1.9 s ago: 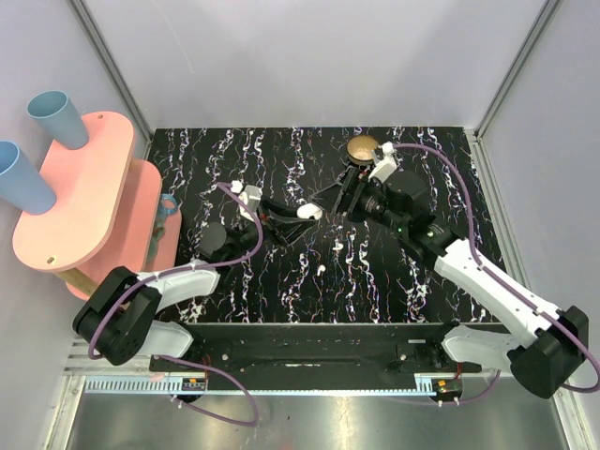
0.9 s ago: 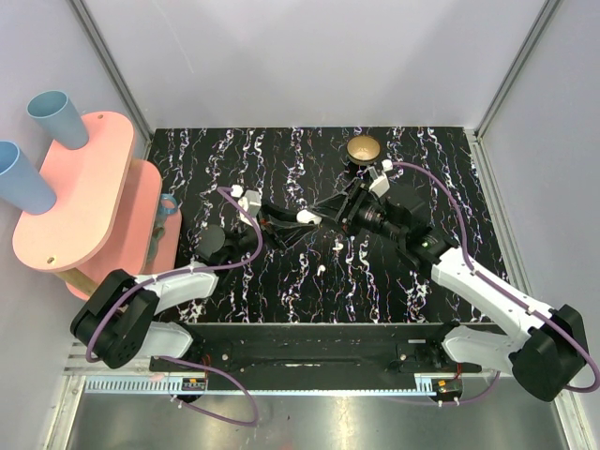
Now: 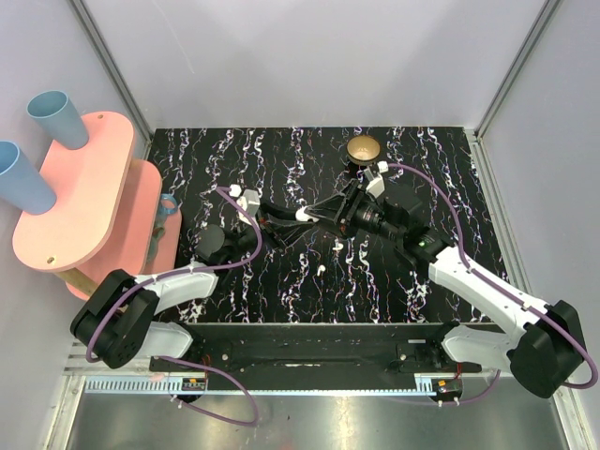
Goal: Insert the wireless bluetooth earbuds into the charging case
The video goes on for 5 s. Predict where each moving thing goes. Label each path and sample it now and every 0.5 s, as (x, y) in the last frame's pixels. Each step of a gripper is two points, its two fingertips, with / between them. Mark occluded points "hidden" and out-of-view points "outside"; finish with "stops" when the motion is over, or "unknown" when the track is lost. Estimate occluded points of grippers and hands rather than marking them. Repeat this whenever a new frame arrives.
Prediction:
white charging case with hinged lid: (307, 215) (307, 215) (308, 216) (308, 217) (308, 217) (308, 216) (309, 216) (309, 216) (308, 217) (309, 218) (316, 223)
robot's left gripper: (312, 215)/(315, 222) (312, 215)/(315, 222) (313, 216)/(316, 223) (313, 213)/(318, 224) (318, 214)/(325, 227) (315, 210)/(320, 218) (316, 211)/(322, 221) (316, 212)/(322, 220) (317, 213)/(321, 220) (318, 215)/(322, 221) (325, 219)/(326, 227)
robot's right gripper: (306, 210)/(312, 219) (306, 209)/(312, 219) (307, 210)/(311, 219) (308, 211)/(312, 220) (309, 209)/(312, 218) (310, 211)/(312, 221) (310, 209)/(311, 218) (310, 209)/(311, 219) (308, 211)/(310, 221) (309, 211)/(313, 224) (324, 213)/(339, 204)

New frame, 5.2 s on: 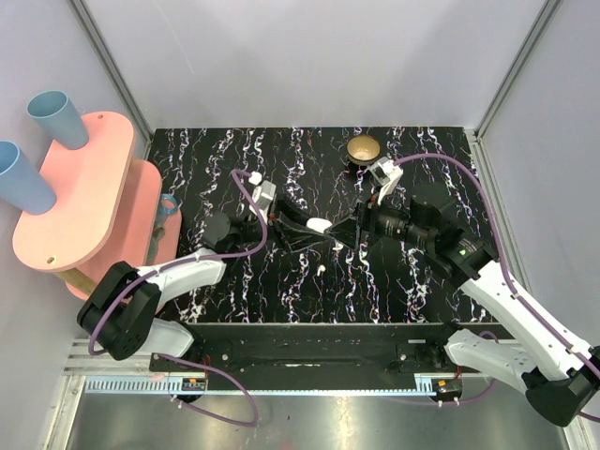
robot's right gripper: (326, 230)/(340, 219) (326, 231)/(341, 221) (325, 221)/(341, 213) (321, 225)/(334, 216) (323, 225)/(332, 218) (324, 223)/(332, 215) (323, 221)/(327, 217) (325, 219)/(327, 215) (324, 220)/(327, 216) (329, 216)/(332, 213) (329, 216)/(332, 213)

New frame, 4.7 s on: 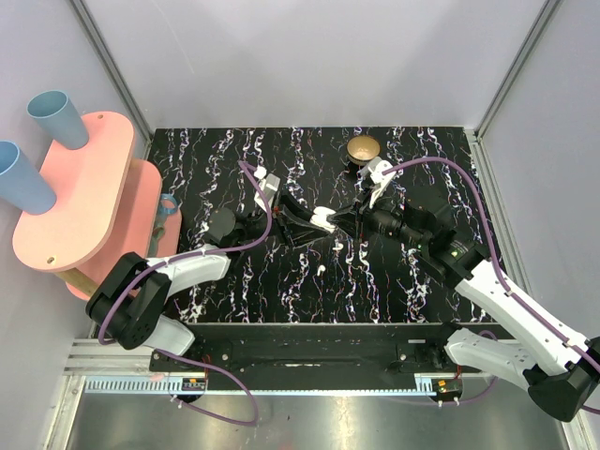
white charging case with hinged lid: (323, 219) (323, 219) (320, 223) (305, 227) (289, 227) (275, 225) (268, 224) stops
robot's left gripper: (331, 223)/(330, 230) (331, 222)/(331, 230) (327, 228)/(327, 235) (315, 233)/(318, 242) (291, 230)/(295, 239) (278, 223)/(283, 232) (275, 223)/(280, 231) stops
robot's right gripper: (329, 216)/(332, 213) (329, 216)/(332, 213) (322, 221)/(335, 208) (327, 209)/(345, 198) (335, 220)/(354, 221) (336, 245)/(351, 249) (338, 247)/(349, 251) (341, 231)/(355, 240) (337, 225)/(351, 237) (339, 235)/(351, 246) (339, 240)/(348, 248)

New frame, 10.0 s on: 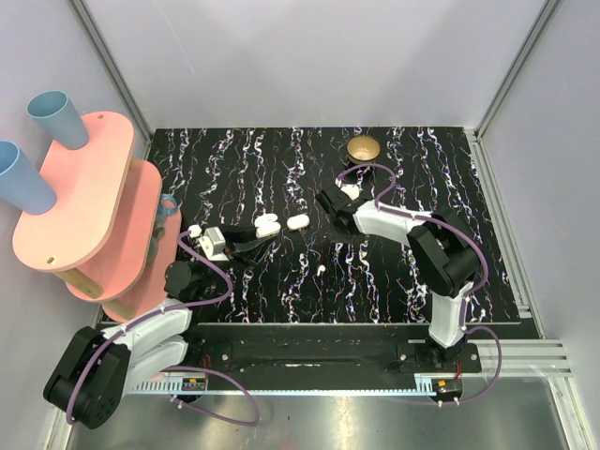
robot's right gripper: (340, 241)/(344, 241) (339, 221)/(344, 221) (333, 196)/(338, 194) (307, 194)/(313, 191) (283, 200)/(287, 197) (273, 209)/(278, 206) (272, 205)/(277, 202) (270, 205)/(275, 203) (271, 208)/(275, 205) (270, 209)/(275, 206) (270, 214)/(274, 210)

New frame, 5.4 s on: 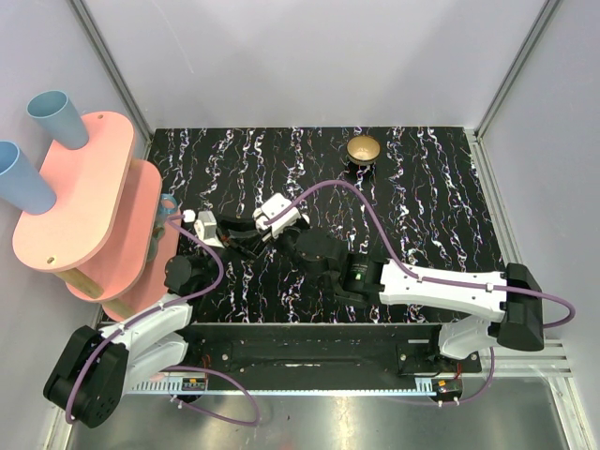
white charging case with hinged lid: (264, 217) (265, 216) (262, 216) (259, 217) (257, 218) (252, 219) (245, 220) stops
white earbud: hidden (267, 220) (265, 221) (262, 221) (259, 222) (255, 222) (248, 224) stops
robot's left gripper: (274, 218)/(278, 224) (273, 216)/(277, 222) (271, 216)/(275, 223) (266, 216)/(271, 223) (264, 217)/(269, 225) (260, 216)/(265, 224) (254, 217)/(259, 224) stops
robot's right gripper: (267, 218)/(277, 209) (267, 217)/(290, 200) (315, 191)/(342, 183) (327, 240)/(349, 245) (329, 239)/(360, 248) (334, 233)/(362, 248) (318, 243)/(343, 256) (319, 260)/(336, 270) (319, 264)/(333, 274) (320, 261)/(333, 271) (322, 260)/(333, 269)

